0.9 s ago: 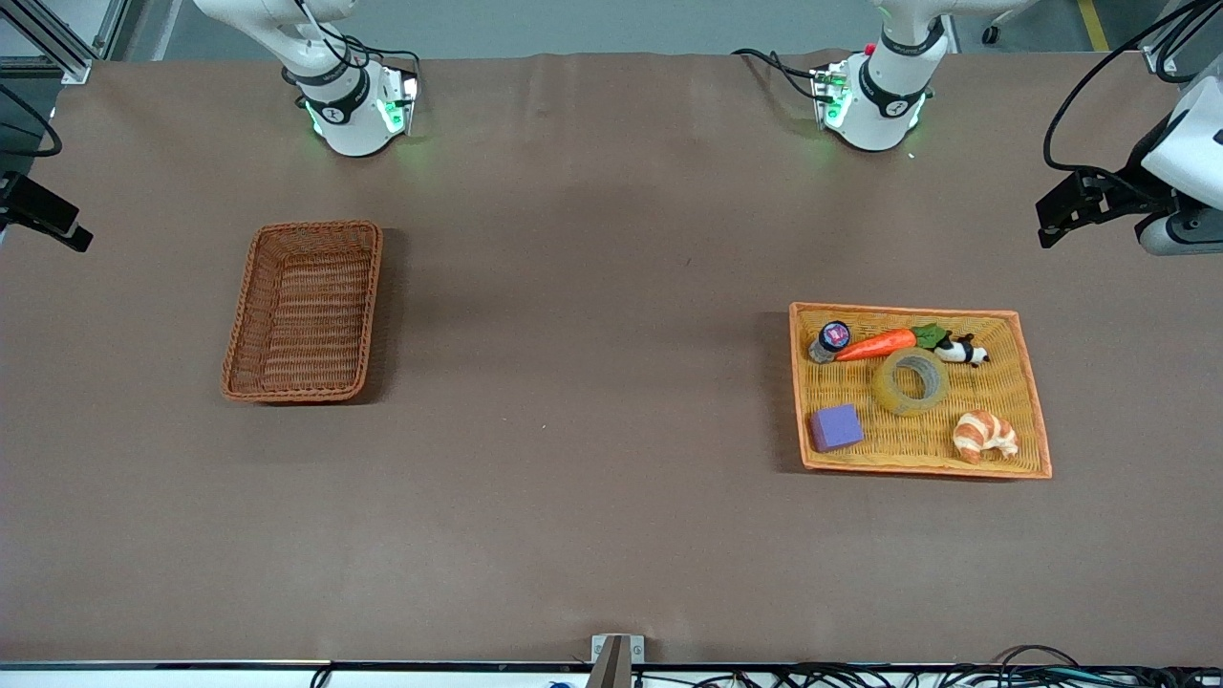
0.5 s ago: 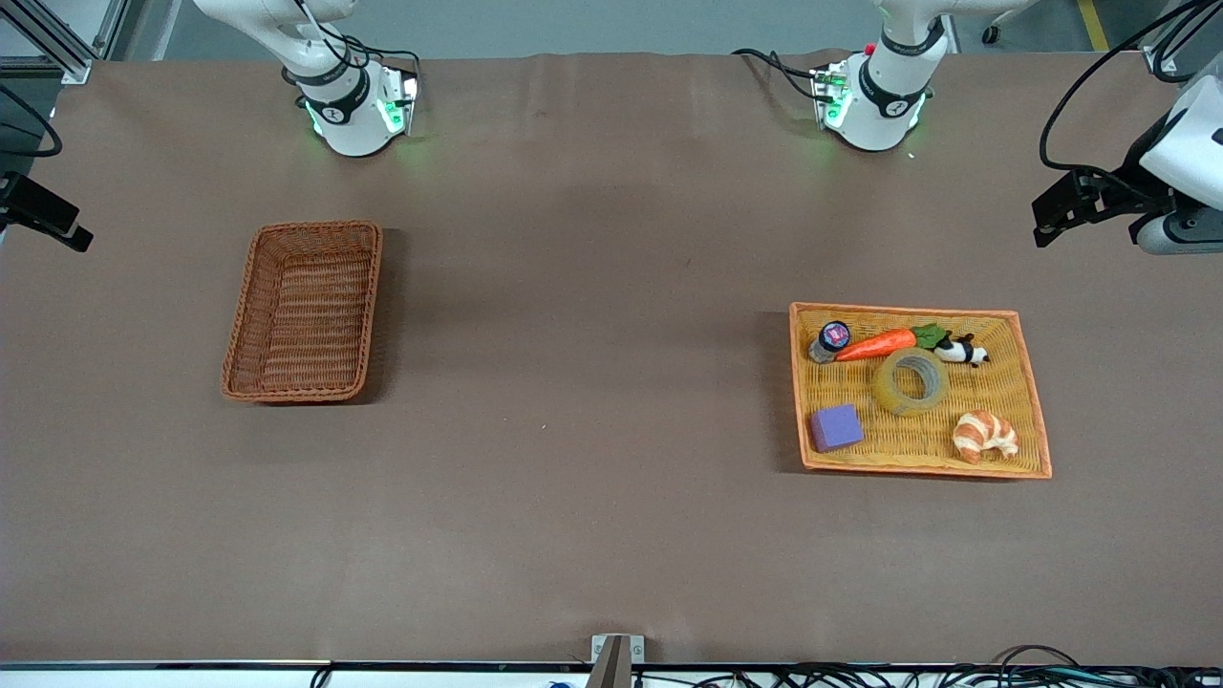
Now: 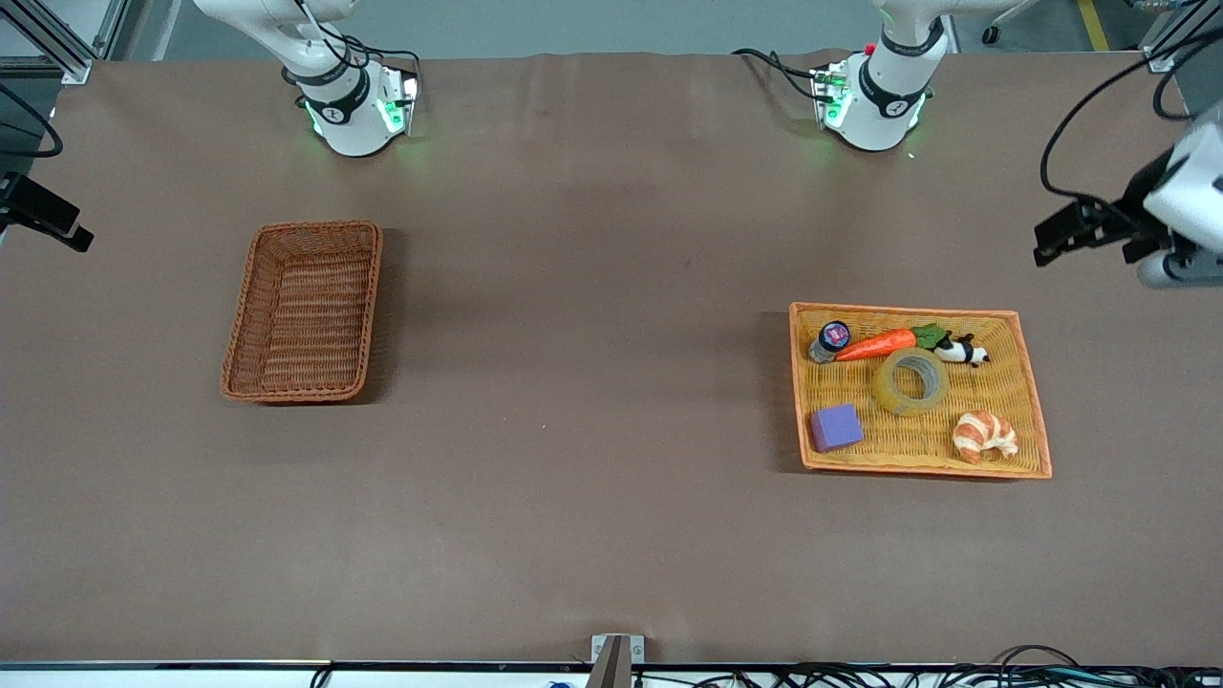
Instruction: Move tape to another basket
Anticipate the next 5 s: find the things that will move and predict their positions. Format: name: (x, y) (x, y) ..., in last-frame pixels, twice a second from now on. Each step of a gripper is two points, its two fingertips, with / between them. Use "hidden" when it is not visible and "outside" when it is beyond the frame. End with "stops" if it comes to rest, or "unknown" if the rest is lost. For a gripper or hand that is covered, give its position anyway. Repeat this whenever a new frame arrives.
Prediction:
yellowish tape roll: (910, 382) (910, 382) (910, 382) (909, 381) (907, 380) (899, 378) (787, 370) (675, 363) (568, 355) stops
robot's left gripper: (1041, 260)/(1122, 257) (988, 341)/(1053, 337) (934, 377)/(989, 374) (917, 390)/(951, 388) (922, 390)/(935, 390) (929, 377)/(942, 378) (777, 363)/(790, 361) (639, 361)/(650, 357) (586, 352)/(597, 349) (578, 368)/(616, 358) (779, 400)/(844, 377)
robot's right gripper: (6, 231)/(85, 244) (6, 231)/(86, 244) (7, 231)/(86, 244) (6, 231)/(86, 244) (3, 231)/(83, 244) outside/(78, 243) outside/(78, 243) (22, 237)/(102, 246) (87, 272)/(164, 276) (255, 322)/(320, 314) (412, 348)/(470, 339)

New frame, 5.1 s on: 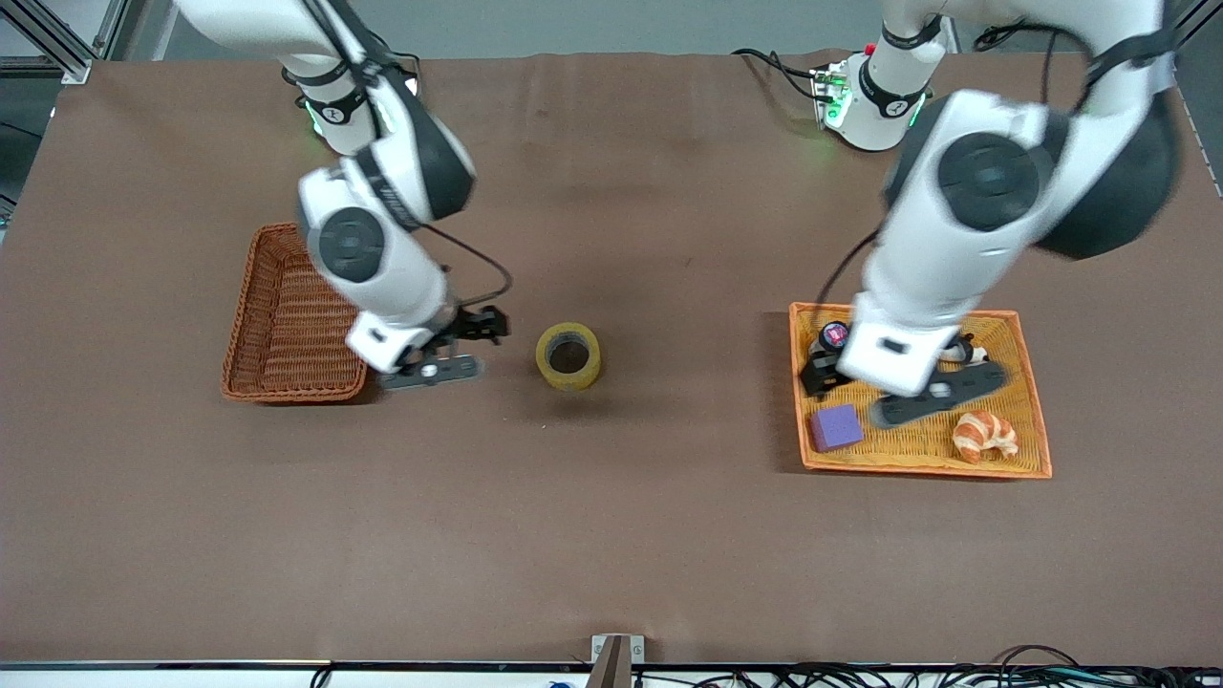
yellowish tape roll: (568, 355) (568, 355) (568, 355) (568, 355) (508, 350) (447, 344) (386, 338) (260, 325) (282, 320) (304, 315) (317, 312)
robot's left gripper: (819, 395)/(887, 372) (989, 312)/(1072, 300) (1034, 252)/(1119, 244) (1041, 245)/(1127, 239) (1044, 251)/(1130, 245) (1039, 258)/(1124, 252) (1033, 262)/(1118, 257) stops
robot's right gripper: (439, 348)/(496, 339) (511, 353)/(562, 349) (531, 350)/(580, 345) (524, 359)/(571, 354) (538, 360)/(557, 359) (534, 365)/(546, 365) (359, 340)/(374, 341) (222, 331)/(237, 329) (256, 325)/(269, 322) (285, 320)/(296, 317) (269, 324)/(305, 317)

